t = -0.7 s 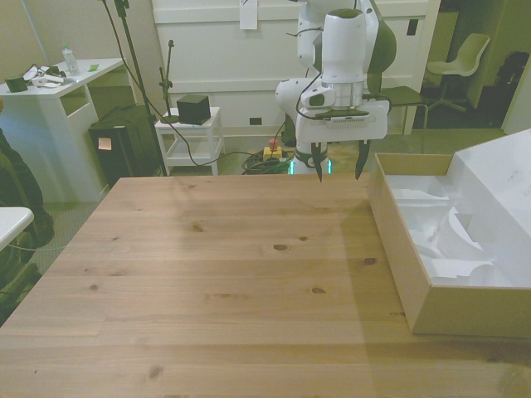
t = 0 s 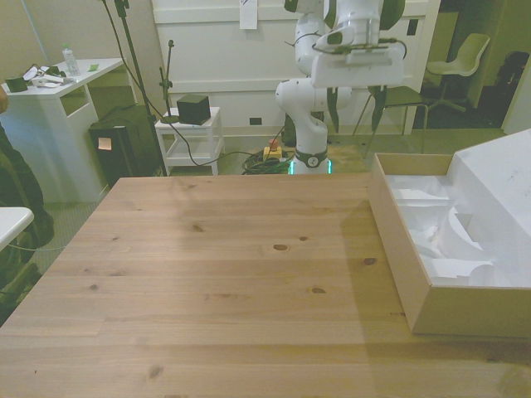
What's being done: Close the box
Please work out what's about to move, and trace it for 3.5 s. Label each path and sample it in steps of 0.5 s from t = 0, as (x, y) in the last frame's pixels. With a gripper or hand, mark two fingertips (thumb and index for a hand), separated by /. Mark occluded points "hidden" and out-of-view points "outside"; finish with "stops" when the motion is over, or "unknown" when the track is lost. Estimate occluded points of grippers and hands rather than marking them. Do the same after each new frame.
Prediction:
cardboard box lid with white lining: (504, 174) (504, 174) (504, 174) (505, 175) (505, 176) (504, 173) (493, 175) (456, 197)
white robot gripper with black fingers: (337, 132)/(373, 130) (400, 93)/(432, 93) (451, 61)/(480, 64) outside outside outside outside (412, 113)/(444, 127)
human hand: (5, 108)/(1, 113) (7, 99)/(2, 105) (8, 91)/(2, 99) (7, 89)/(2, 96) (10, 88)/(4, 95) (15, 85)/(8, 92) (13, 87)/(6, 95) (10, 92)/(2, 100)

